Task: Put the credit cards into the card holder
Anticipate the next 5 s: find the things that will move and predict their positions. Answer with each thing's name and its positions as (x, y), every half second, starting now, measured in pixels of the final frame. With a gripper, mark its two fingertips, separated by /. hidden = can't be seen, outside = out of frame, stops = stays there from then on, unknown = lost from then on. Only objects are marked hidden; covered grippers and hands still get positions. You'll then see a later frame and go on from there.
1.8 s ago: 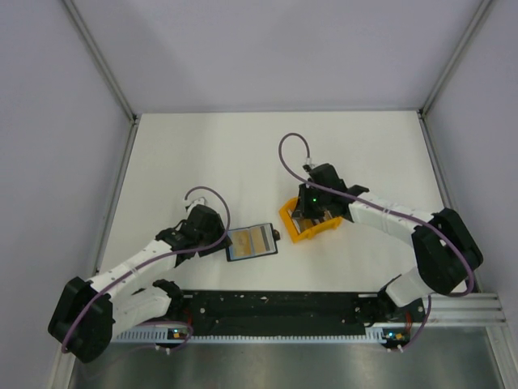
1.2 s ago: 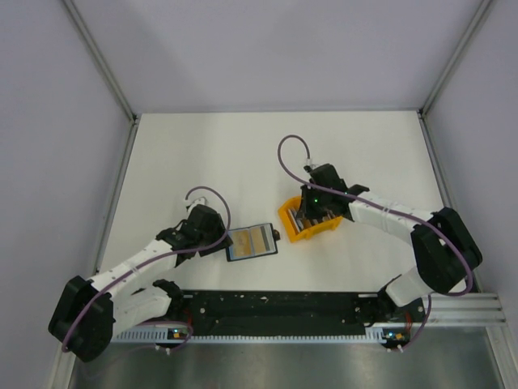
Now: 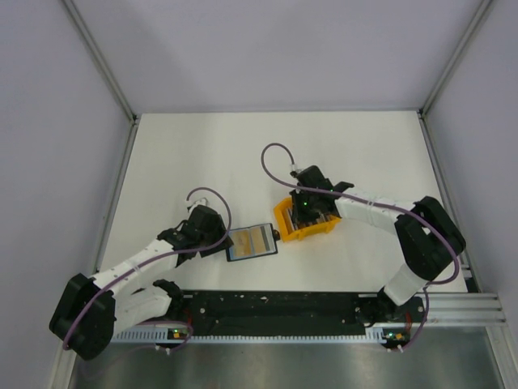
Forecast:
silver credit card: (295, 218) (295, 218) (292, 217) (287, 219) (284, 221) (280, 224) (278, 226) (276, 230) (274, 233) stops
robot's left gripper: (218, 248)/(232, 243) (218, 248)/(232, 243) (217, 248)/(231, 243) (212, 248)/(225, 242) (208, 248)/(222, 241) (208, 248)/(222, 242) (216, 250)/(231, 244) (228, 250)/(242, 244) (231, 250)/(243, 244) (236, 249)/(245, 245) (239, 248)/(241, 247)
robot's right gripper: (291, 222)/(291, 222) (293, 213)/(293, 213) (296, 203)/(296, 203) (282, 211)/(282, 211) (278, 230)/(278, 230) (289, 226)/(289, 226) (279, 227)/(279, 227) (278, 232)/(278, 232) (274, 236)/(274, 236) stops

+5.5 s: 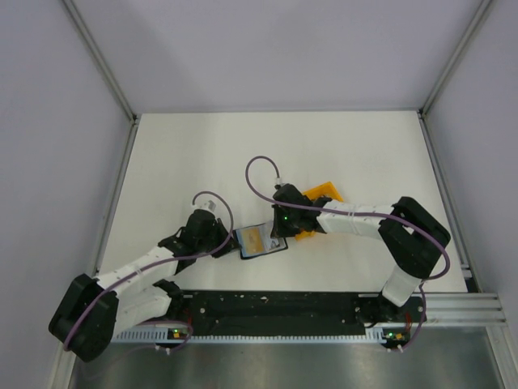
silver credit card: (273, 235) (273, 235) (273, 235) (274, 232) (278, 224) hidden hidden hidden hidden hidden hidden
robot's right gripper: (273, 236)/(273, 236) (273, 236)/(273, 236) (273, 236)/(273, 236) (272, 235)/(272, 235) (276, 225)/(276, 225) (246, 236)/(246, 236) stops

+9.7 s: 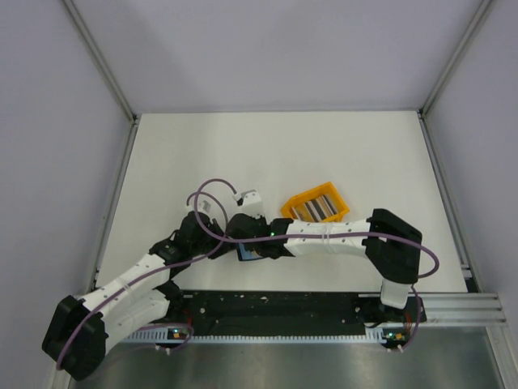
robot's right gripper: (250, 236)/(250, 236) (257, 230)/(257, 230) (269, 227)/(269, 227) (265, 236)/(265, 236) (263, 239)/(263, 239) (258, 242)/(258, 242) (261, 242)/(261, 242) (260, 241)/(260, 241) (258, 243)/(258, 243) (258, 242)/(258, 242) (255, 244)/(255, 244)

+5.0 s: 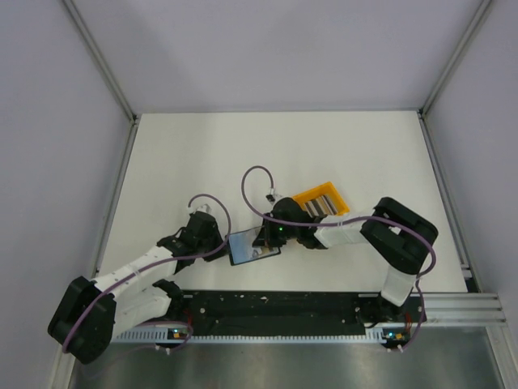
silver credit card: (257, 245) (256, 245) (257, 246) (256, 246) (255, 246) (252, 247) (248, 248) (246, 248) stops
robot's right gripper: (254, 245)/(254, 245) (253, 246)/(255, 246) (252, 245)/(263, 244) (255, 241)/(274, 239) (259, 243)/(271, 242) (251, 248)/(261, 246) (243, 249)/(253, 248) (241, 251)/(251, 249) (240, 242)/(252, 238) (265, 230)/(278, 227) (277, 235)/(283, 233)

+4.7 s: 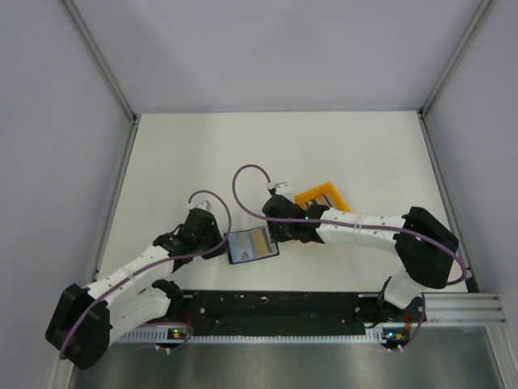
robot's left gripper: (228, 249)/(228, 249) (228, 249)/(228, 249) (227, 249)/(227, 249) (234, 235)/(234, 235) (247, 236)/(248, 235) (257, 244)/(265, 242) (257, 243)/(260, 243) (254, 248)/(255, 248) (254, 248)/(255, 248) (244, 244)/(253, 242) (243, 237)/(254, 235)
robot's right gripper: (272, 234)/(283, 231) (278, 234)/(283, 233) (282, 231)/(282, 231) (276, 240)/(276, 240) (272, 242)/(272, 242) (276, 239)/(276, 239) (278, 240)/(278, 240) (272, 240)/(272, 240) (266, 243)/(267, 243) (267, 223)/(275, 223) (286, 232)/(286, 232)

